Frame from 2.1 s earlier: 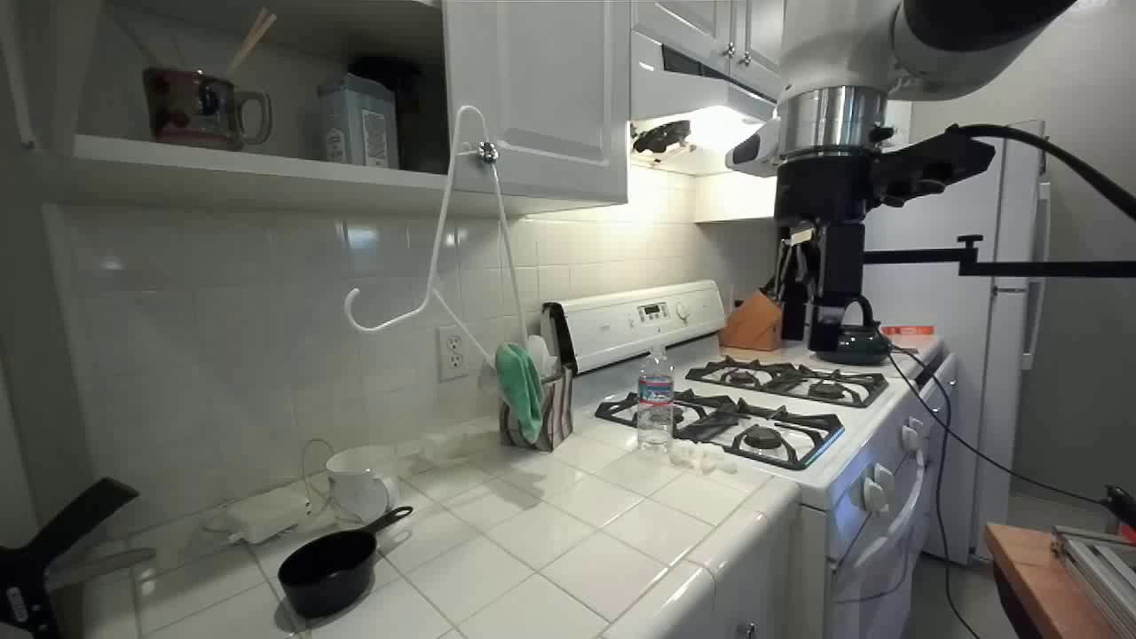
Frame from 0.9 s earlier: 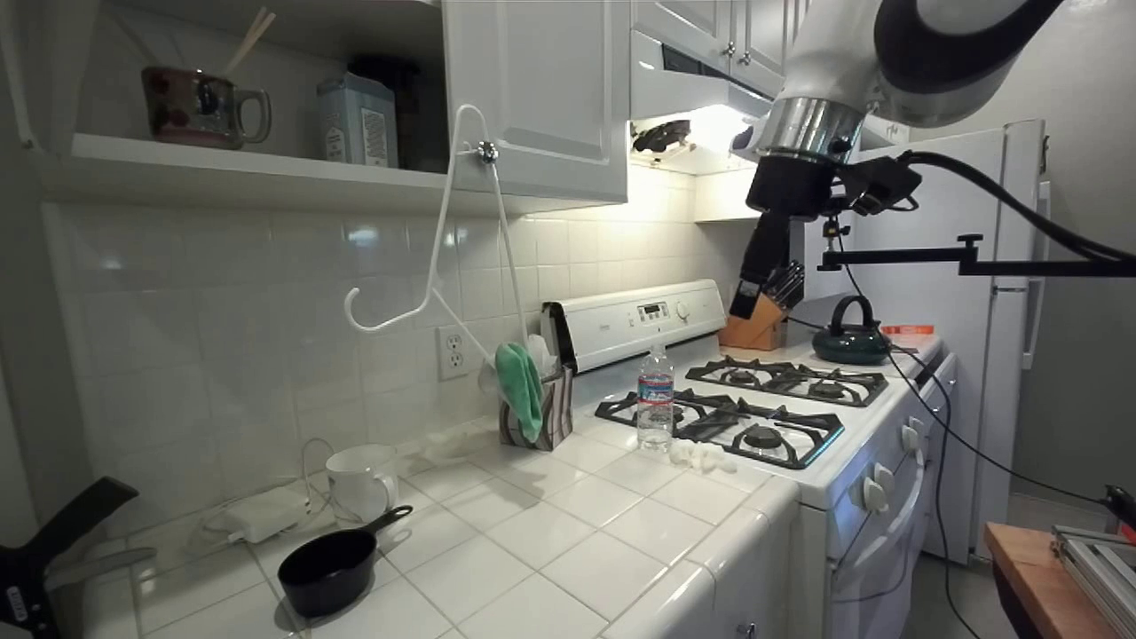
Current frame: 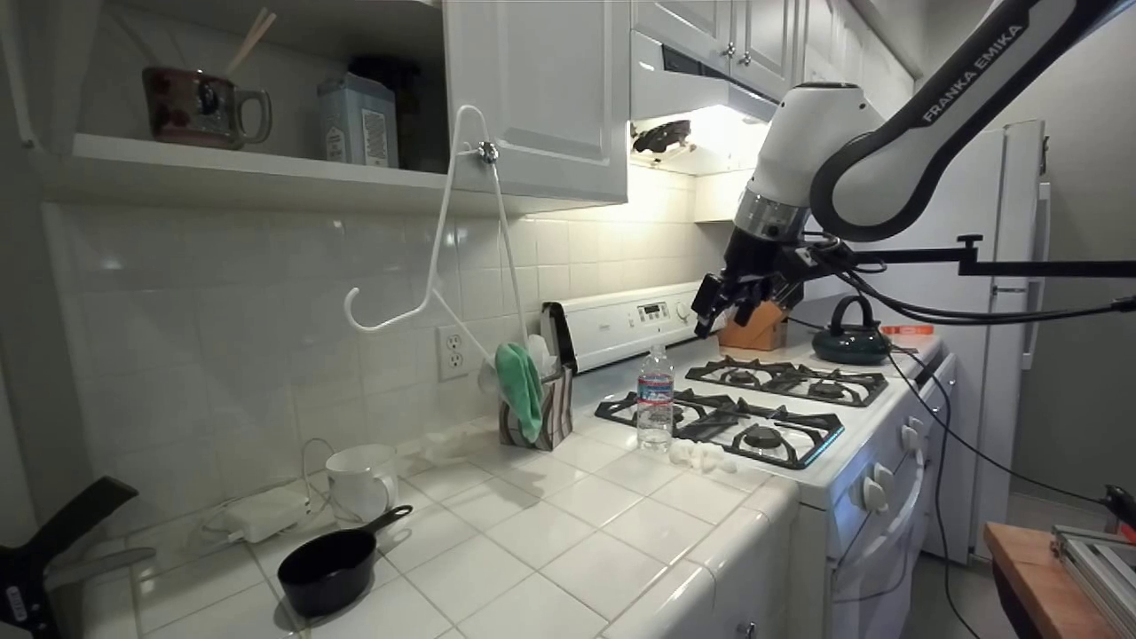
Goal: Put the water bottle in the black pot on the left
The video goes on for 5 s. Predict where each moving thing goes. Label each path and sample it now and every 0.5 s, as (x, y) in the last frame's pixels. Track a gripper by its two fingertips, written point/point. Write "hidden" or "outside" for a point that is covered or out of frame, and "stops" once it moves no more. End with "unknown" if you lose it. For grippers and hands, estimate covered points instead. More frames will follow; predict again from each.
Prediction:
gripper: (738, 325)/(702, 336) (729, 311)/(689, 318) (723, 304)/(677, 309) (725, 322)/(674, 329) (724, 344)/(673, 351) (715, 347)/(664, 347) (698, 346)/(648, 346) (696, 346)/(648, 347) (692, 347)/(647, 348) (686, 348)/(647, 350) (673, 350)/(656, 350)

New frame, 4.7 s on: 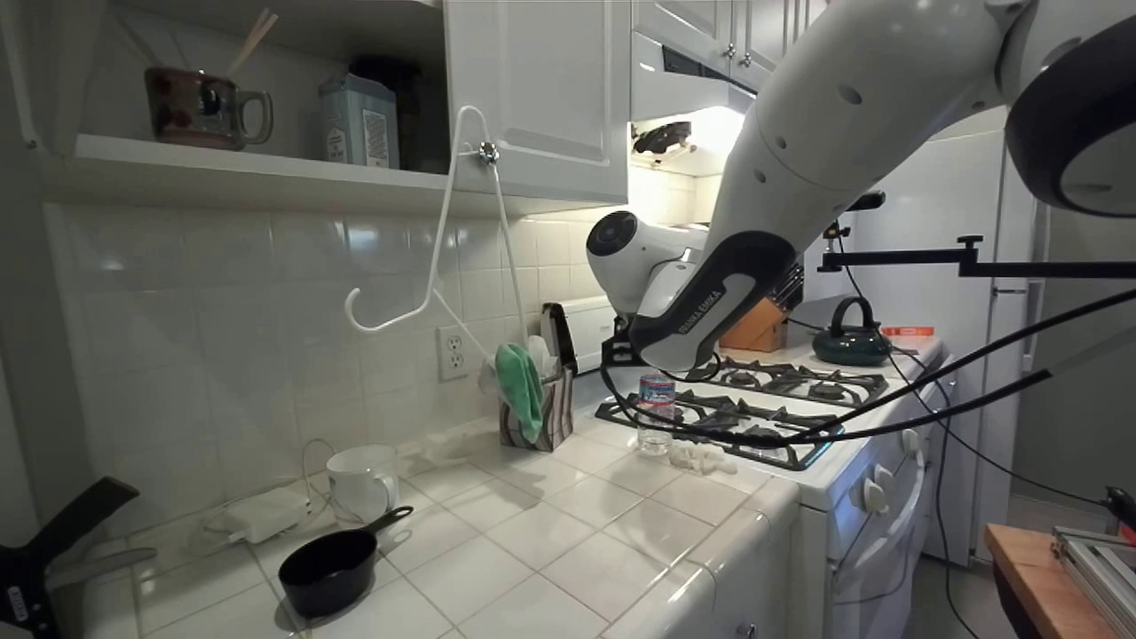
clear plastic water bottle: (657, 401) (662, 403) (662, 403) (662, 403) (662, 403) (661, 403) (658, 383) (656, 376) (656, 376) (653, 379) (623, 417)
gripper: (680, 349)/(649, 351) (672, 349)/(656, 350) (676, 348)/(652, 350) (683, 346)/(641, 349) (676, 350)/(647, 351) (666, 350)/(650, 351) (663, 336)/(647, 338) (654, 314)/(638, 317) (659, 311)/(644, 316) (656, 315)/(644, 320) (613, 347)/(606, 354)

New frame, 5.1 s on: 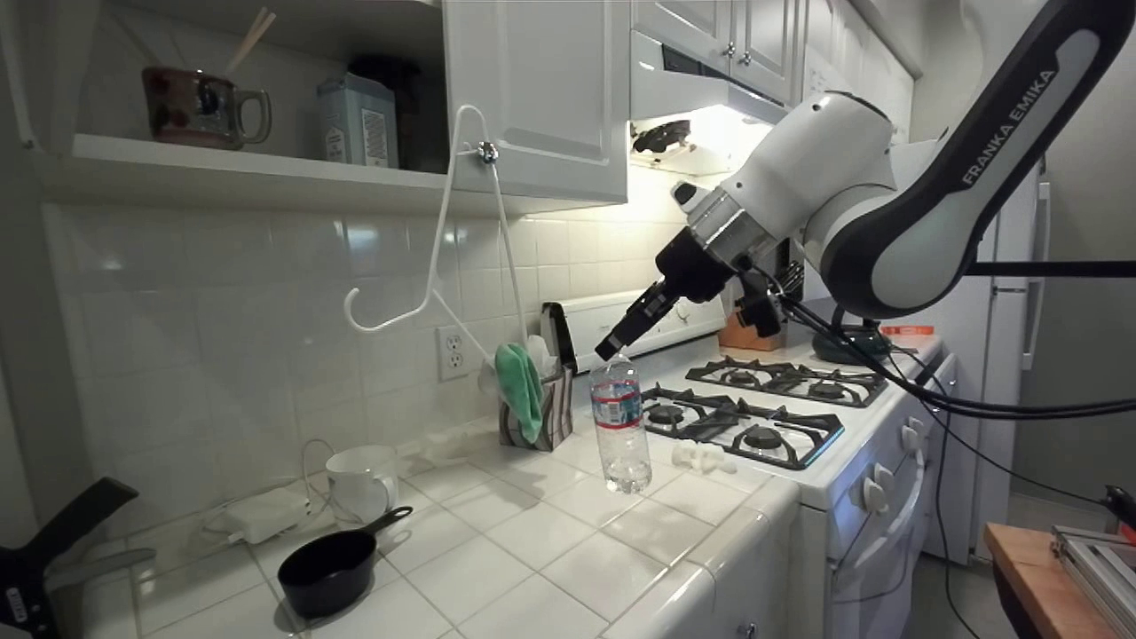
clear plastic water bottle: (619, 422) (616, 424) (577, 375) (539, 347) (510, 360) (478, 385) (445, 411) (427, 436) (427, 460) (426, 485) (414, 488)
gripper: (608, 348)/(602, 356) (605, 351)/(599, 358) (553, 303)/(547, 312) (504, 277)/(502, 288) (465, 294)/(465, 309) (422, 317)/(422, 333) (406, 352)/(407, 369) (357, 381)/(360, 400) (354, 411)/(362, 429) (365, 439)/(376, 456) (361, 433)/(371, 450)

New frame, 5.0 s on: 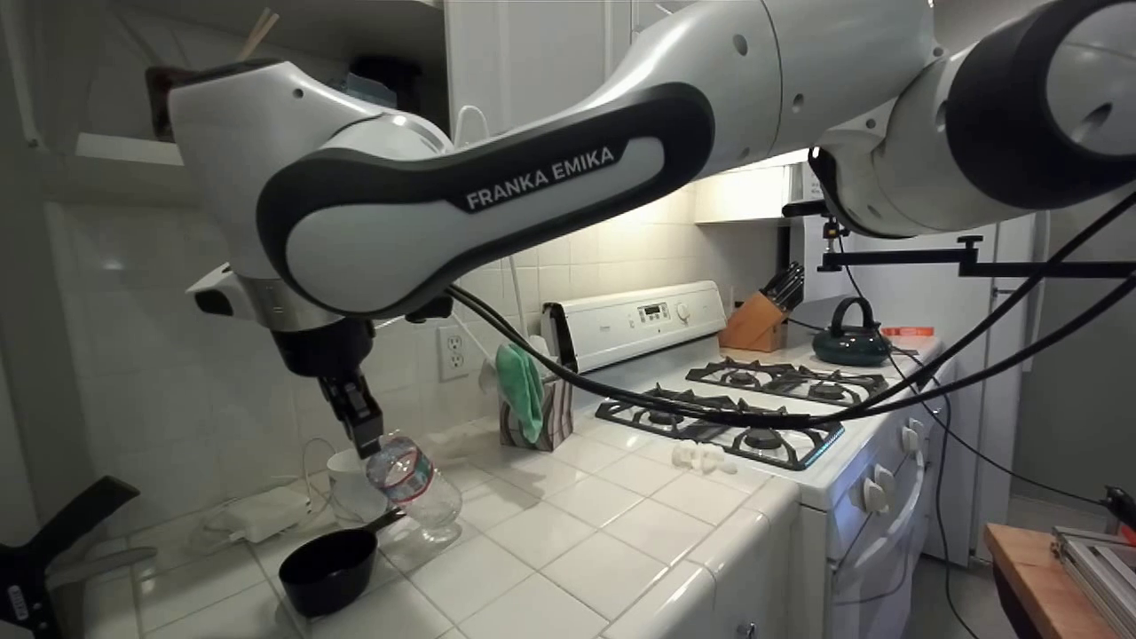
clear plastic water bottle: (414, 488) (415, 456) (435, 449) (416, 455) (397, 461) (349, 472) (310, 461) (255, 452) (232, 474) (245, 489) (257, 504)
small black pot: (334, 566) (334, 566) (334, 566) (334, 566) (334, 566) (315, 571) (296, 577) stops
gripper: (361, 433)/(371, 450) (372, 407)/(381, 423) (388, 406)/(400, 421) (401, 405)/(416, 417) (366, 401)/(380, 415) (313, 401)/(320, 417) (288, 377)/(291, 394) (237, 353)/(236, 369) (226, 377)/(223, 394) (238, 390)/(235, 407) (248, 409)/(243, 427)

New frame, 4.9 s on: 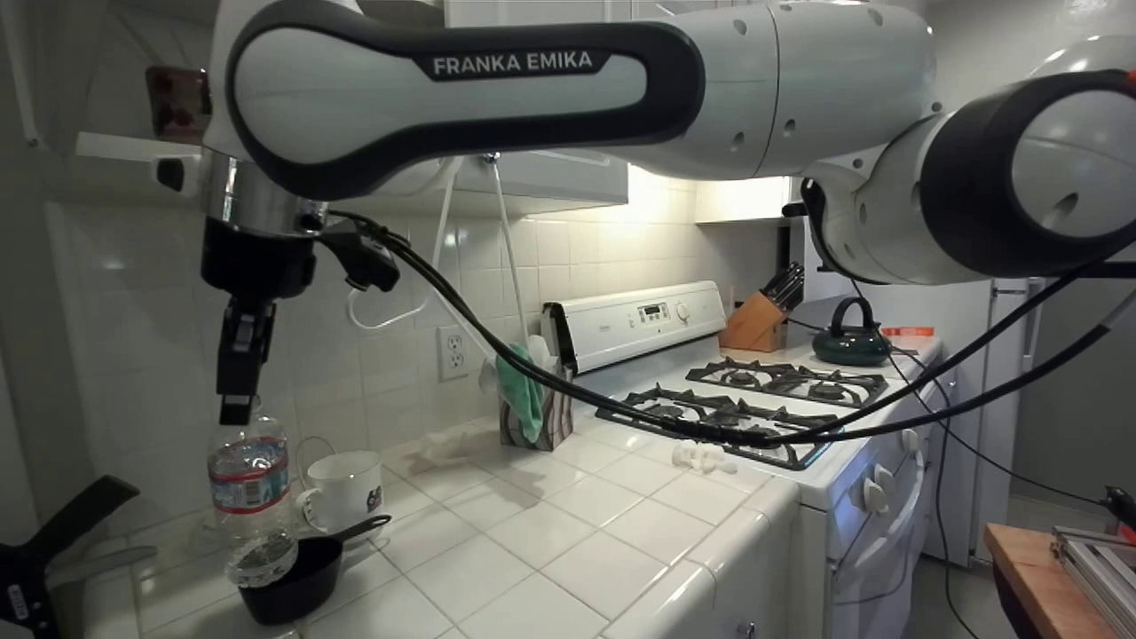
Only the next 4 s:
clear plastic water bottle: (254, 501) (266, 514) stops
gripper: (244, 403)/(240, 420) (265, 428)/(258, 445) (279, 435)/(266, 457) (286, 409)/(258, 452) (264, 359)/(220, 398) (325, 413)/(272, 457) (414, 433)/(347, 484) (413, 431)/(341, 482) (417, 409)/(367, 465)

